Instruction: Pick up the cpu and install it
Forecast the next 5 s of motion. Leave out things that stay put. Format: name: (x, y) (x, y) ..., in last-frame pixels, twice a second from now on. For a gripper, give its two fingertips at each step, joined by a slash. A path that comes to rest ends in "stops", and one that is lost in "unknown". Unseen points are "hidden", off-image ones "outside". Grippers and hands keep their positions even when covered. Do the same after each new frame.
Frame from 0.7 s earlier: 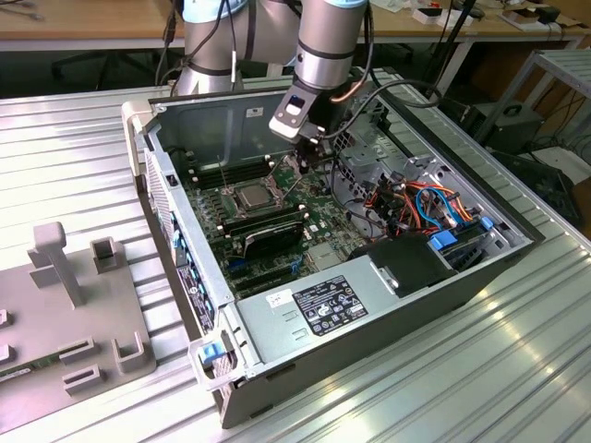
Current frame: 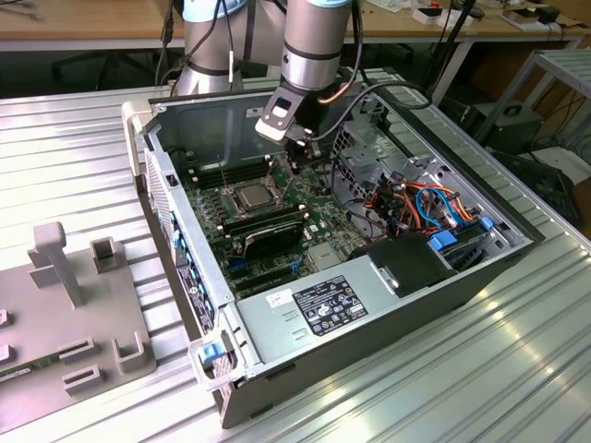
metal CPU socket retention plate: (281, 176) (274, 177) (266, 183) (254, 196) stops
gripper: (294, 172)/(293, 172) (286, 174)/(286, 174) (279, 175)/(279, 175) (278, 175)/(278, 175) (276, 176)/(276, 176) (273, 177)/(273, 177) (271, 178)/(271, 178) (265, 180)/(265, 180) (260, 180)/(259, 180) (252, 182)/(251, 182) (245, 185)/(245, 185)

